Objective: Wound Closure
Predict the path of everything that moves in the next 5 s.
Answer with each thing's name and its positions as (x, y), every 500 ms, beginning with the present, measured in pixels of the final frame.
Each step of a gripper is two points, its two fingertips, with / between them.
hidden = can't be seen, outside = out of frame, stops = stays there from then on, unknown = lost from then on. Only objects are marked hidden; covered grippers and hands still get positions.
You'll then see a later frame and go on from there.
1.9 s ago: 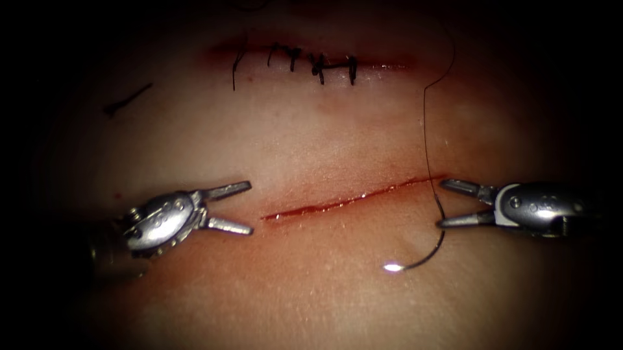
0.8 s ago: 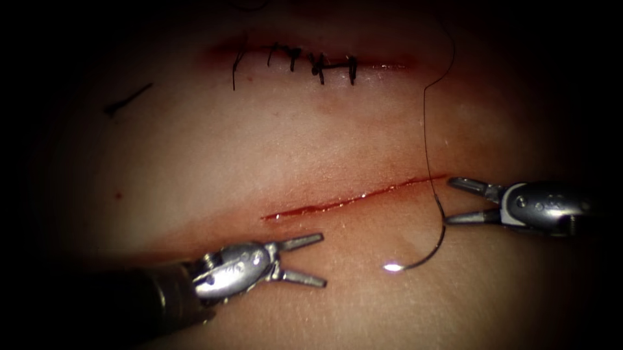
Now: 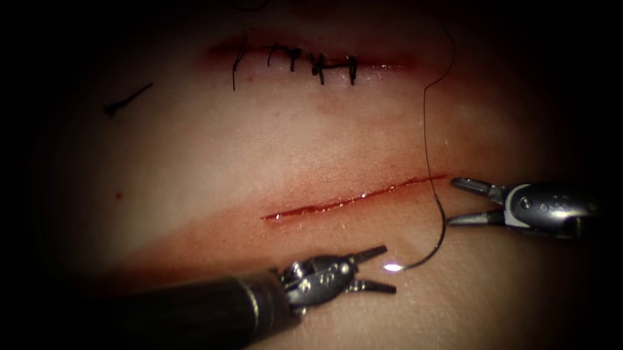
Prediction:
curved suture needle: (429, 243) (429, 243) (425, 243) (418, 238) (386, 210) (368, 192) (369, 187) (372, 187) (373, 188) (378, 188) (388, 186)
black suture thread: (432, 95) (432, 95) (419, 94) (404, 91) (361, 77) (339, 69) (344, 68) (350, 67) (352, 67) (350, 68) (355, 69)
left gripper: (386, 248)/(395, 290) (399, 250)/(408, 289) (401, 258)/(406, 282) (399, 262)/(401, 272) (367, 236)/(370, 246) (349, 220)/(353, 231) (349, 217)/(353, 227) (350, 216)/(354, 227) (352, 216)/(356, 227) (347, 207)/(355, 231) (310, 172)/(332, 245)
right gripper: (452, 181)/(448, 222) (447, 182)/(442, 224) (446, 183)/(441, 225) (447, 182)/(438, 225) (434, 178)/(411, 216) (415, 160)/(380, 192) (401, 138)/(364, 166) (390, 140)/(354, 166) (384, 144)/(356, 165) (379, 148)/(368, 157) (383, 141)/(374, 151)

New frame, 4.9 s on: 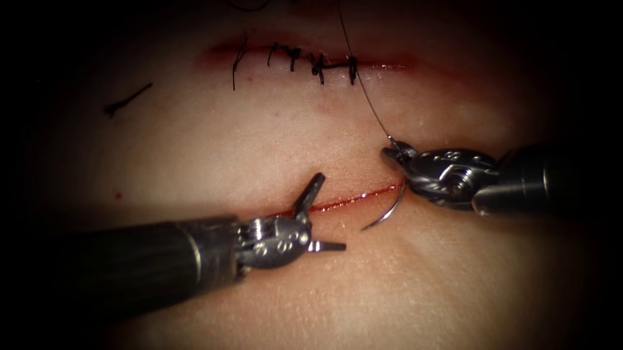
curved suture needle: (393, 187) (368, 185) (318, 177) (268, 170) (250, 173) (254, 171) (259, 170) (262, 169) (262, 171) (263, 184) (272, 205)
black suture thread: (358, 70) (345, 66) (276, 89) (208, 112) (210, 138) (215, 138) (220, 139) (224, 142) (227, 148) (232, 159) (241, 179)
left gripper: (322, 174)/(346, 247) (261, 162)/(276, 236) (255, 198)/(265, 257) (248, 234)/(253, 277) (249, 247)/(254, 286) (250, 251)/(255, 287) (251, 254)/(255, 288) (250, 256)/(254, 289) (250, 257)/(254, 289) stops
right gripper: (391, 142)/(382, 152) (349, 137)/(343, 149) (288, 144)/(287, 157) (227, 152)/(231, 166) (208, 164)/(213, 177) (213, 161)/(217, 175) (217, 159)/(222, 172) (220, 157)/(225, 170) (222, 158)/(227, 171) (225, 175)/(230, 186) (235, 201)/(240, 212)

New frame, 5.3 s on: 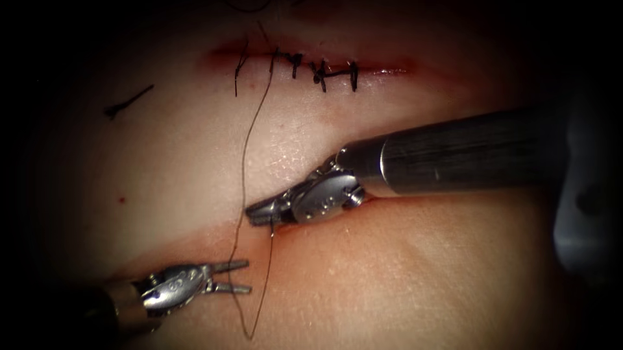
curved suture needle: (282, 213) (284, 210) (272, 190) (263, 172) (262, 166) (262, 164) (262, 167) (264, 174) (266, 183) (272, 195) (278, 209)
black suture thread: (247, 190) (241, 181) (224, 155) (213, 130) (212, 112) (211, 109) (210, 105) (201, 104) (196, 103) (197, 101) (199, 99)
left gripper: (248, 262)/(251, 291) (250, 264)/(253, 289) (253, 267)/(256, 292) (258, 268)/(261, 293) (267, 265)/(270, 290) (285, 244)/(287, 263) (291, 242)/(293, 256) (287, 245)/(288, 259) (283, 248)/(285, 261) stops
right gripper: (245, 210)/(250, 221) (249, 206)/(254, 217) (237, 185)/(242, 197) (227, 166)/(231, 178) (227, 156)/(230, 169) (227, 154)/(230, 167) (228, 153)/(231, 166) (226, 160)/(229, 173) (226, 170)/(229, 183) (234, 180)/(235, 192) (243, 190)/(243, 201)

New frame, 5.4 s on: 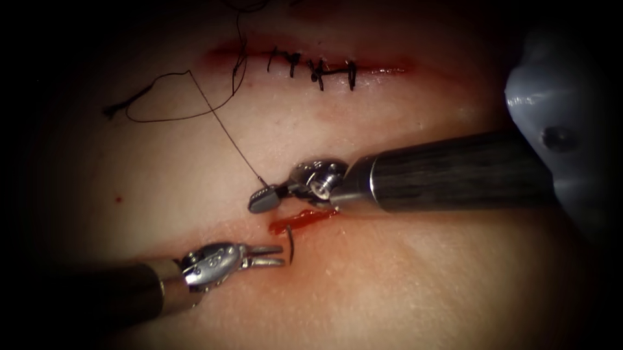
curved suture needle: (283, 220) (281, 219) (280, 215) (282, 214) (282, 210) (283, 207) (282, 201) (283, 203) (283, 206) (290, 236) (291, 244)
black suture thread: (201, 97) (201, 96) (201, 96) (206, 88) (211, 80) (215, 76) (217, 70) (218, 72) (229, 72) (236, 81) (241, 85)
left gripper: (282, 249)/(284, 262) (278, 253)/(280, 266) (277, 231)/(284, 256) (282, 231)/(295, 265) (285, 224)/(297, 257) (293, 224)/(306, 252) (297, 226)/(303, 238) (294, 211)/(309, 245) (302, 223)/(308, 233) (309, 262)/(313, 274) (310, 275)/(313, 287)
right gripper: (251, 198)/(249, 208) (269, 182)/(265, 204) (294, 179)/(293, 203) (312, 174)/(311, 199) (311, 177)/(311, 203) (304, 183)/(305, 209) (305, 185)/(306, 210) (304, 188)/(304, 213) (307, 187)/(308, 213) (312, 189)/(313, 217) (315, 192)/(317, 219)

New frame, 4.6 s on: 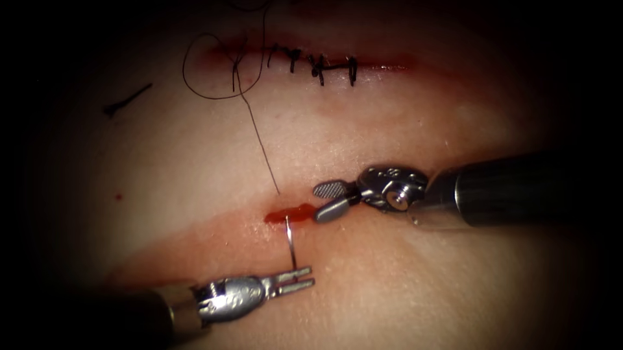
curved suture needle: (291, 242) (291, 244) (252, 180) (231, 142) (273, 192) (287, 202) (290, 204) (291, 205) (294, 204) (298, 199) (300, 196)
black suture thread: (237, 83) (241, 86) (244, 102) (245, 114) (243, 115) (248, 124) stops
left gripper: (311, 270)/(314, 282) (310, 276)/(312, 289) (274, 212)/(278, 227) (254, 174)/(260, 189) (293, 226)/(298, 239) (308, 236)/(312, 249) (311, 238)/(315, 252) (313, 240)/(317, 254) (306, 233)/(314, 263) (292, 220)/(308, 276) (283, 232)/(294, 269)
right gripper: (312, 190)/(314, 218) (315, 192)/(317, 220) (314, 190)/(317, 221) (312, 183)/(314, 216) (306, 168)/(303, 196) (304, 186)/(307, 208) (296, 186)/(300, 208) (284, 188)/(287, 208) (280, 184)/(282, 199) (282, 177)/(281, 185) (282, 169)/(281, 177)

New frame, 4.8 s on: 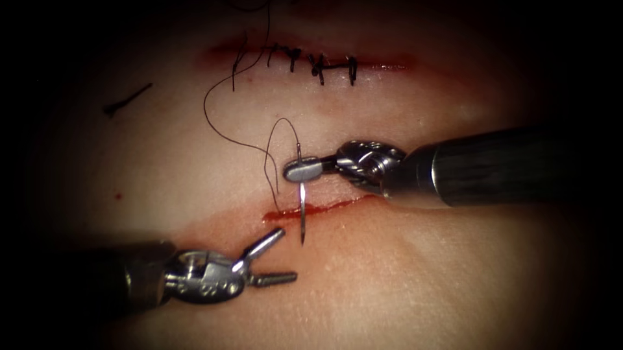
curved suture needle: (302, 193) (297, 201) (290, 200) (281, 188) (273, 179) (270, 190) (269, 196) (269, 196) (270, 200) (274, 204) (275, 212)
black suture thread: (253, 122) (248, 125) (243, 126) stops
left gripper: (283, 230)/(297, 277) (283, 235)/(290, 257) (282, 238)/(285, 246) (283, 241)/(286, 249) (283, 244)/(286, 251) (281, 245)/(284, 252) (278, 248)/(280, 256) (278, 254)/(281, 262) (277, 257)/(279, 266) (274, 259)/(275, 266) (274, 262)/(275, 268)
right gripper: (285, 168)/(284, 175) (277, 171)/(277, 179) (268, 168)/(269, 178) (258, 158)/(259, 169) (249, 152)/(250, 165) (245, 165)/(245, 178) (245, 172)/(245, 184) (245, 170)/(245, 181) (244, 172)/(244, 185) (248, 178)/(247, 190) (251, 185)/(249, 195)

